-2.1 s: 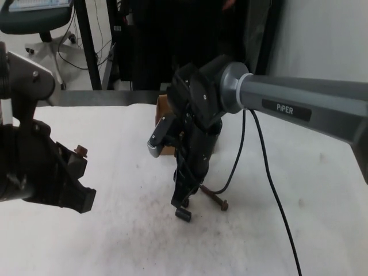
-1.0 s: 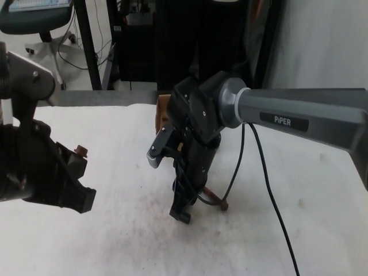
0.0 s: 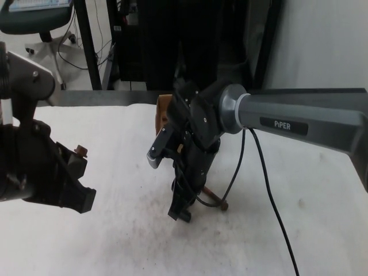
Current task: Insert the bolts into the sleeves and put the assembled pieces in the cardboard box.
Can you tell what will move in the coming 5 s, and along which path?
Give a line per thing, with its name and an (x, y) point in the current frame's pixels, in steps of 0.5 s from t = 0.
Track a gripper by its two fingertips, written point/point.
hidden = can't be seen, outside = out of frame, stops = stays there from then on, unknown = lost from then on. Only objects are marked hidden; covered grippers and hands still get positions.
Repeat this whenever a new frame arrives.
rusty bolt: (74, 167) (74, 167) (74, 167) (82, 81) (127, 11) (158, 2) (164, 4) (168, 4) (172, 5) (177, 6) (178, 7)
black sleeve: (182, 201) (182, 201) (182, 201) (175, 143) (190, 98) (197, 91) (188, 88) (185, 76) (186, 62) (186, 52) (184, 57)
left gripper: (81, 166)/(74, 159) (81, 166)/(74, 159) (81, 166)/(74, 159) (86, 71)/(79, 65) outside outside outside outside outside outside outside
right gripper: (180, 210)/(178, 189) (180, 207)/(183, 194) (180, 206)/(183, 195) (173, 148)/(177, 139) (187, 102)/(190, 92) (193, 97)/(197, 84) (184, 97)/(189, 82) (180, 85)/(186, 70) (181, 70)/(187, 55) (181, 59)/(187, 45) (179, 65)/(186, 50)

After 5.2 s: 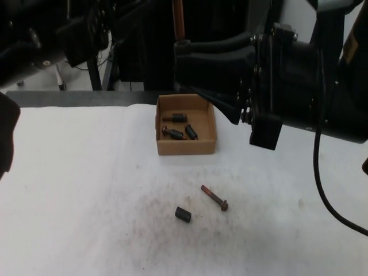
rusty bolt: (178, 8) (181, 16) (181, 24) (190, 183) (188, 255) (187, 266) (187, 266) (187, 266) (187, 266) (174, 257) (161, 249)
black sleeve: (183, 59) (183, 62) (182, 62) (182, 62) (202, 50) (211, 46) (212, 45) (214, 42) (217, 36) (222, 34) (226, 31)
left gripper: outside (181, 0)/(179, 0) (186, 3)/(183, 1) (184, 1)/(178, 0) (180, 79)/(177, 73) (171, 225)/(163, 219) (180, 269)/(158, 269) (189, 271)/(159, 272) (194, 264)/(164, 265) (180, 260)/(160, 254) (167, 257)/(155, 242)
right gripper: (178, 67)/(185, 52) (178, 71)/(186, 55) (177, 71)/(185, 55) (177, 71)/(185, 55) (196, 57)/(204, 44) (205, 52)/(213, 39) (207, 51)/(215, 38) (209, 48)/(217, 35) (212, 42)/(220, 29) (216, 39)/(224, 27) (221, 36)/(228, 24)

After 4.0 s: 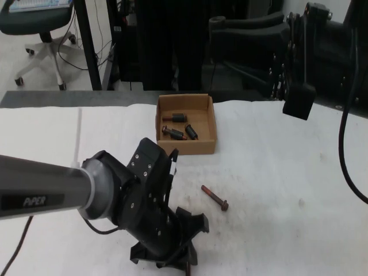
rusty bolt: (187, 266) (174, 257) (161, 249) (150, 243) (152, 245) (153, 246) (153, 247) (153, 247) (155, 246) (157, 239) (150, 211)
black sleeve: (217, 36) (222, 34) (226, 31) (230, 28) (233, 24) (236, 20) (250, 11) (264, 3) (266, 5) stops
left gripper: (194, 264)/(164, 265) (180, 260)/(160, 254) (167, 257)/(155, 242) (157, 255)/(153, 234) (158, 260)/(167, 239) (160, 264)/(181, 244) (158, 266)/(172, 237) (153, 269)/(160, 237) (156, 264)/(159, 236) (155, 242)/(156, 234) (148, 211)/(151, 207)
right gripper: (212, 42)/(220, 29) (216, 39)/(224, 27) (221, 36)/(228, 24) (225, 33)/(232, 21) (227, 29)/(235, 16) (230, 25)/(238, 12) (244, 14)/(252, 4) (259, 5)/(267, 1) (260, 8)/(268, 0) (259, 10)/(267, 0) (259, 11)/(267, 0)

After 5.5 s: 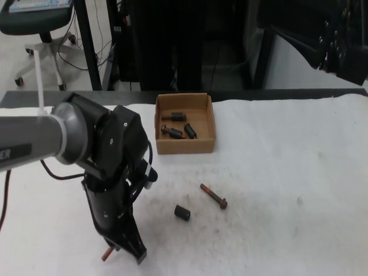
rusty bolt: (116, 245) (135, 237) (134, 240) (135, 240) (136, 238) (136, 238) (136, 238) (152, 160) (148, 24) hidden (177, 14)
black sleeve: (265, 9) (265, 10) (265, 10) (264, 13) (263, 15) (263, 16) (263, 17) (259, 36) (237, 63) (203, 62) (192, 70)
left gripper: (121, 248)/(114, 241) (141, 244)/(129, 228) (139, 247)/(128, 236) (139, 244)/(130, 237) (142, 237)/(135, 231) (142, 238)/(135, 232) (143, 238)/(135, 232) (157, 155)/(149, 152) (153, 13)/(145, 9) outside (178, 0)/(172, 0)
right gripper: (259, 12)/(267, 1) (259, 13)/(267, 1) (259, 14)/(267, 2) (258, 17)/(266, 4) (258, 19)/(266, 7) (258, 20)/(266, 8) (258, 21)/(266, 8) (254, 41)/(262, 28) (232, 69)/(240, 56) (198, 69)/(205, 55) (186, 78)/(194, 64)

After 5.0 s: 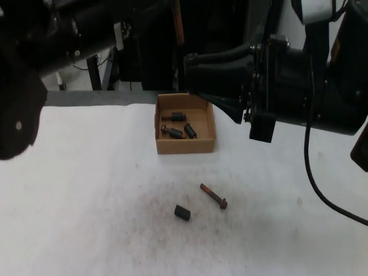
rusty bolt: (177, 14) (177, 7) (178, 7) (180, 17) (181, 19) (183, 33) (186, 51) (189, 69) (190, 70) (198, 58) (211, 78)
black sleeve: (192, 70) (190, 65) (188, 63) (189, 63) (189, 63) (189, 66) (189, 70) (189, 75) (190, 62) (198, 51) (210, 71)
left gripper: (178, 0)/(172, 0) outside outside (181, 0)/(177, 0) (181, 0)/(177, 0) (185, 13)/(180, 11) (189, 29)/(184, 24) (193, 45)/(189, 37) (183, 49)/(178, 36) (156, 0)/(149, 0) (137, 69)/(133, 60)
right gripper: (186, 78)/(194, 64) (184, 73)/(192, 59) (183, 70)/(190, 56) (183, 70)/(191, 56) (183, 70)/(191, 56) (183, 73)/(191, 60) (183, 77)/(191, 64) (183, 81)/(191, 68) (185, 67)/(192, 54) (193, 55)/(200, 43) (205, 75)/(213, 66)

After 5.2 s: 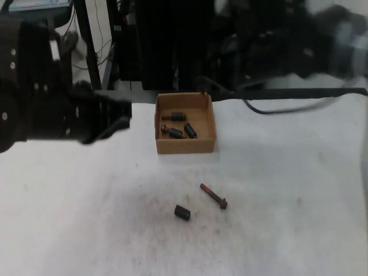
rusty bolt: (204, 77) (190, 112) (198, 124) (198, 125) (198, 126) (198, 126) hidden hidden hidden hidden hidden
black sleeve: (203, 72) (189, 106) (198, 122) (198, 124) (198, 125) (198, 125) hidden hidden hidden hidden hidden
left gripper: (131, 113)/(128, 105) (120, 159)/(116, 145) (120, 162)/(116, 148) (152, 157)/(144, 145) (181, 154)/(171, 142) (198, 159)/(193, 146) (209, 181)/(209, 163) (218, 201)/(221, 179) (216, 208)/(220, 186) (214, 213)/(219, 195) (214, 197)/(214, 187)
right gripper: (200, 75)/(208, 69) (185, 108)/(194, 104) (185, 95)/(204, 98) (217, 72)/(228, 67) (262, 48)/(266, 38) (335, 45)/(337, 37) (323, 135)/(323, 126) (313, 206)/(313, 197) stops

